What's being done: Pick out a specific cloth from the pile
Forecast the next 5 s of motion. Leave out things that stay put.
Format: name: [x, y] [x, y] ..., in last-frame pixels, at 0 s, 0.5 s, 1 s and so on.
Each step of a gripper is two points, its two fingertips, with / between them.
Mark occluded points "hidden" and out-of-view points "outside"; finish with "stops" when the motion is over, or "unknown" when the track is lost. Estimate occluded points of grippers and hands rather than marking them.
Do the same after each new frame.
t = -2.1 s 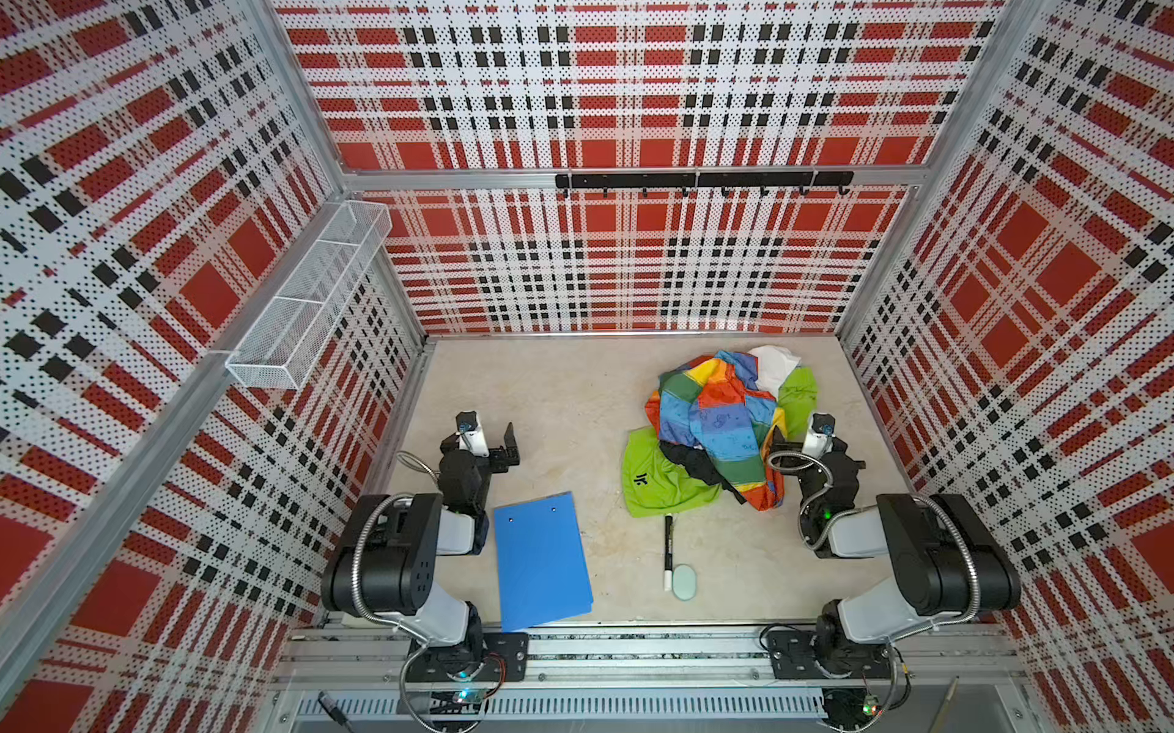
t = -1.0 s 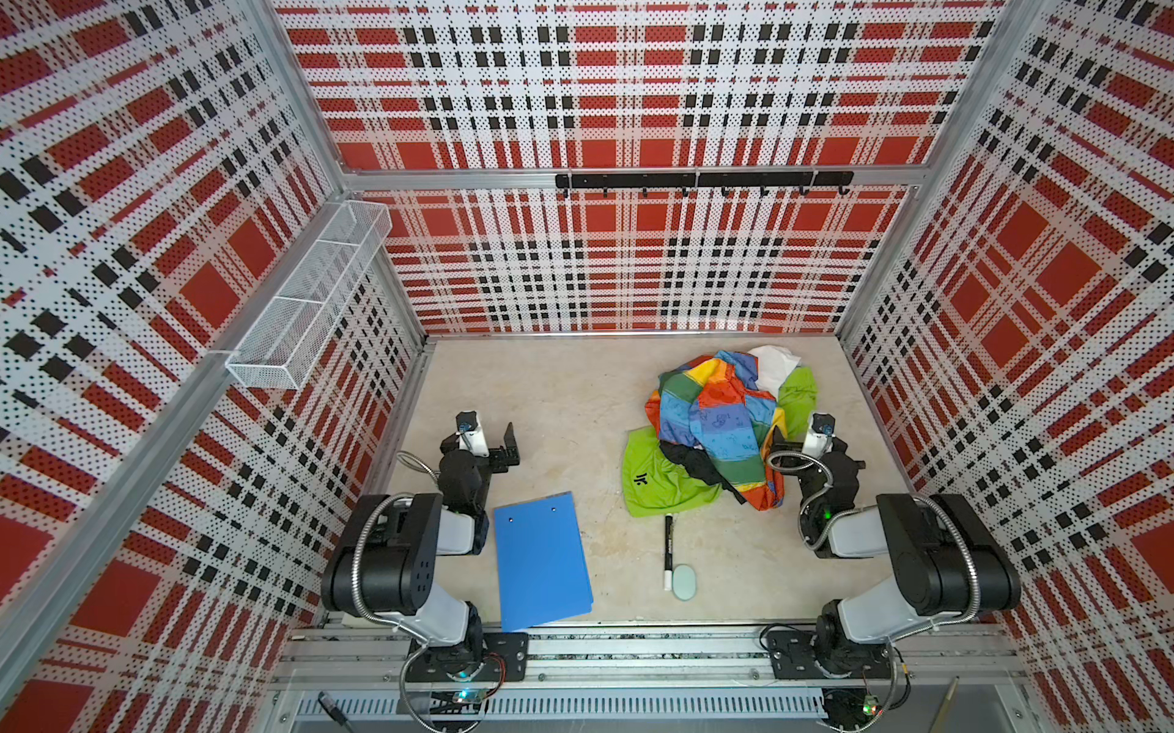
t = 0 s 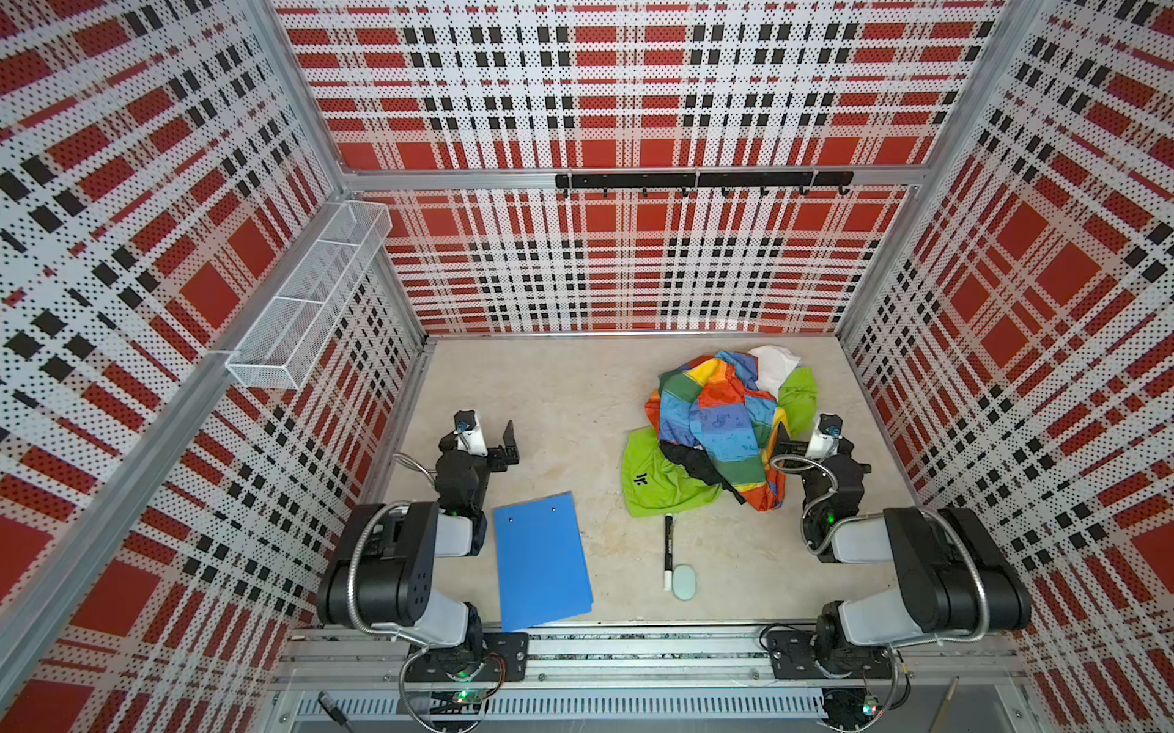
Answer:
lime green cloth: [693, 453] [693, 453] [693, 453] [695, 451] [698, 446] [700, 454] [696, 448] [693, 432] stops
rainbow patchwork cloth: [717, 414] [717, 414] [717, 414] [719, 410] [722, 401] [737, 361] [721, 336] [695, 346] [692, 364] stops
black cloth: [703, 464] [703, 464] [703, 464] [705, 461] [711, 454] [734, 432] [731, 412] [704, 407] [688, 412] stops
white cloth: [772, 366] [772, 366] [772, 366] [773, 365] [774, 360] hidden hidden [737, 324] stops
left gripper: [462, 421]/[510, 421] [509, 405]/[544, 407] [555, 388]/[578, 393] [583, 377]/[598, 385] [582, 377]/[596, 385] [581, 377]/[596, 385] [583, 379]/[597, 386] [586, 380]/[600, 388] stops
right gripper: [780, 425]/[825, 425] [746, 436]/[780, 430] [712, 448]/[734, 435] [691, 446]/[707, 429] [690, 424]/[708, 408] [722, 365]/[740, 355] [724, 334]/[742, 324] [712, 341]/[730, 331] [726, 356]/[740, 343] [746, 365]/[756, 350] [756, 374]/[766, 359]

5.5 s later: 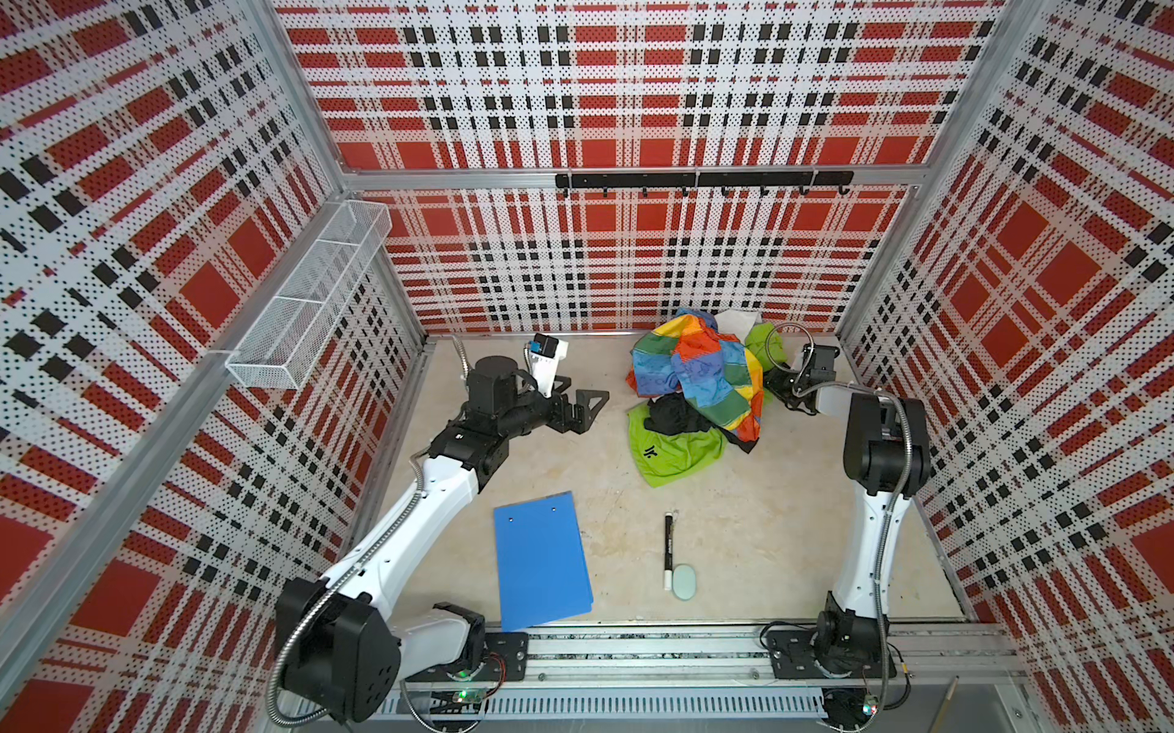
lime green cloth: [693, 425] [697, 423] [730, 429] [753, 427] [777, 425] [800, 423] [797, 419] [794, 414] [797, 329] [785, 304] [723, 325]
rainbow patchwork cloth: [697, 368] [701, 372] [726, 377] [722, 379] [718, 380] [714, 381] [709, 387] [704, 392] stops
black cloth: [686, 414] [688, 418] [719, 431] [729, 435] [740, 439] [750, 443] [748, 442] [747, 440] [762, 461] [767, 454] [767, 453]
white cloth: [737, 324] [743, 328] [780, 343] [778, 349] [777, 356] [776, 363] [775, 359] [774, 356] [781, 362] hidden hidden
left gripper: [596, 387]/[611, 394] [596, 387]/[611, 394] [613, 396]/[626, 405] [649, 395]/[659, 407] [685, 395]/[692, 409] [721, 394]/[725, 410] [709, 405]/[712, 421] [697, 416]/[699, 431] [681, 403]/[695, 421] [644, 367]/[675, 394] [603, 361]/[636, 388]
right gripper: [767, 383]/[776, 368] [774, 377]/[787, 363] [796, 370]/[809, 354] [802, 359]/[814, 343] [807, 348]/[819, 333] [813, 337]/[824, 323] [817, 329]/[828, 315] [822, 321]/[833, 308] [877, 216]/[887, 208] [843, 167]/[854, 163] [743, 187]/[752, 183]

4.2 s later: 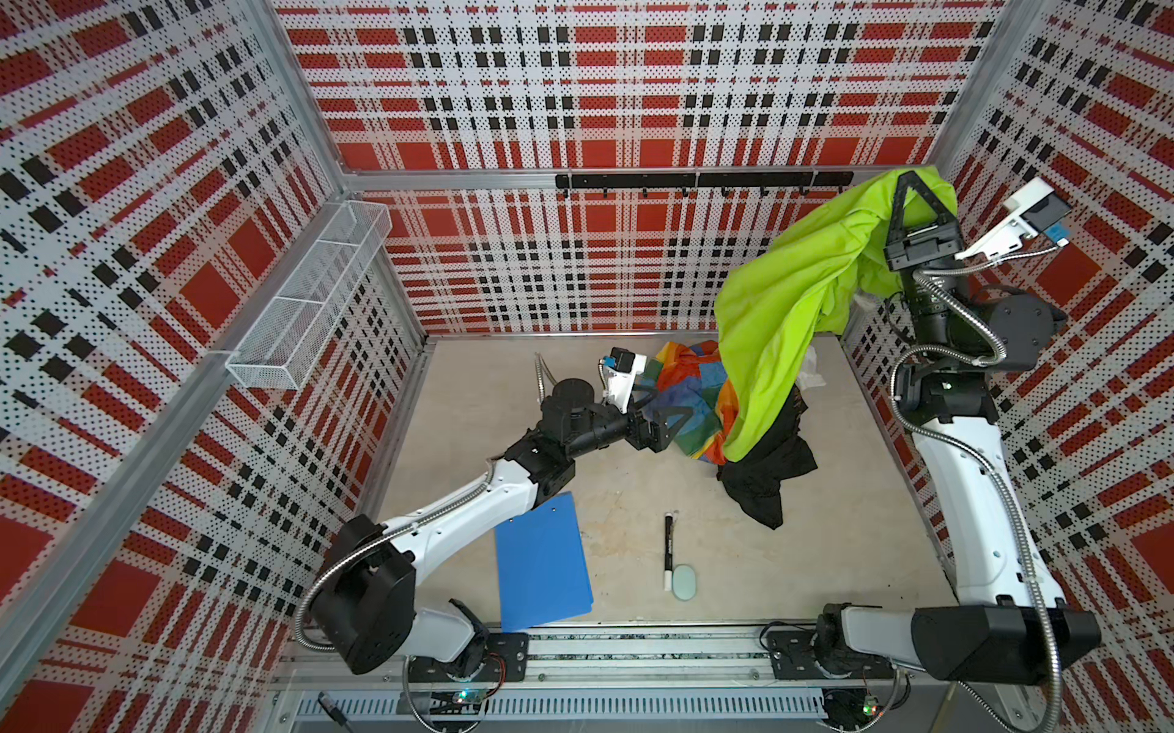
lime green cloth: [798, 288] [776, 315] [688, 331] [600, 348] [556, 387] [570, 433] [570, 436] [575, 437] [569, 434] [563, 427] [572, 431]
left gripper: [671, 394]/[693, 414] [626, 348]/[662, 381] [587, 370]/[618, 392] [549, 392]/[575, 404] [521, 415]/[542, 425] [513, 422]/[531, 439] [526, 400]/[542, 420] [554, 400]/[567, 420] stops
right gripper: [901, 176]/[912, 172] [803, 161]/[814, 158] [702, 205]/[710, 200] [600, 249]/[606, 242] [545, 317]/[550, 310] [555, 402]/[561, 392] [573, 445]/[577, 429] [603, 468]/[604, 447] [596, 463]/[597, 442] [585, 445]/[589, 425] [594, 421]/[593, 401]

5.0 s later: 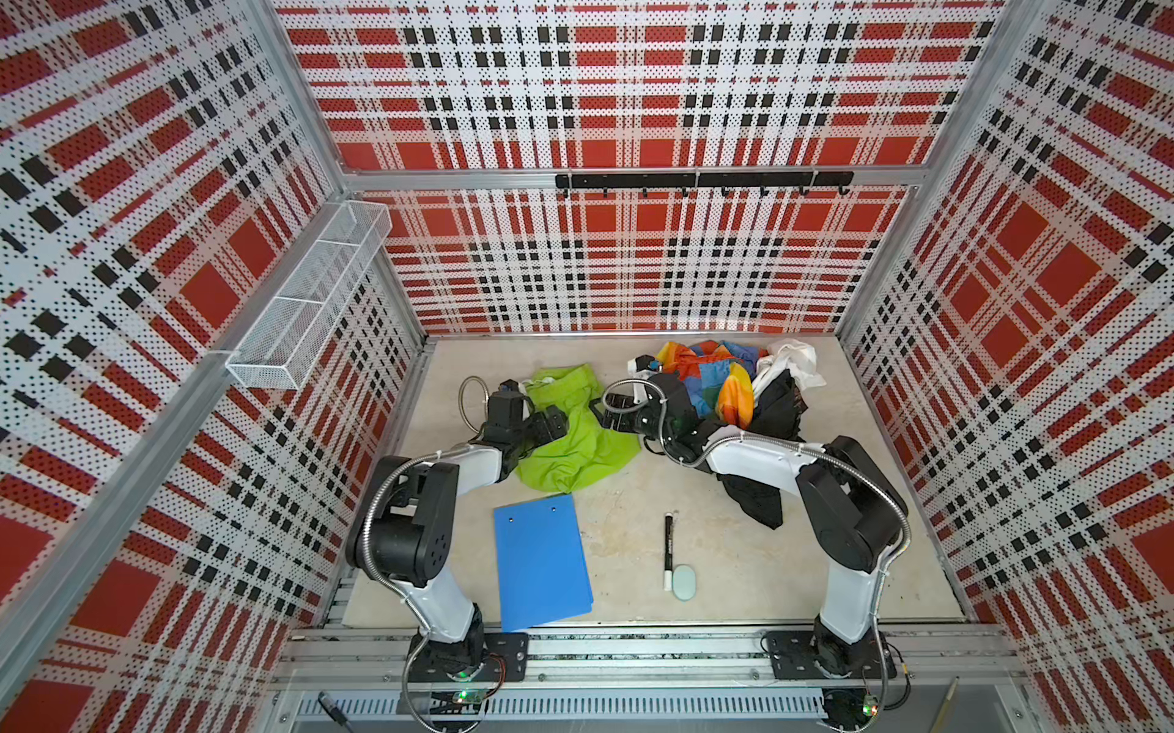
lime green cloth: [572, 431] [570, 431] [554, 424] [541, 414] [539, 403] stops
left gripper: [558, 405]/[569, 427] [560, 405]/[572, 427] [551, 403]/[564, 425] [547, 398]/[560, 420] [539, 383]/[552, 405] [533, 369]/[547, 393] [553, 375]/[564, 402] [563, 366]/[570, 395] [519, 390]/[544, 401] [478, 424]/[518, 424] [470, 431]/[515, 431]
right gripper: [594, 421]/[593, 401] [607, 451]/[611, 429] [587, 440]/[590, 419] [567, 427]/[572, 407] [587, 418]/[589, 398] [601, 416]/[615, 403] [619, 420]/[642, 410] [656, 423]/[688, 414] [735, 427]/[774, 421] [790, 445]/[831, 442] [804, 442]/[846, 442]

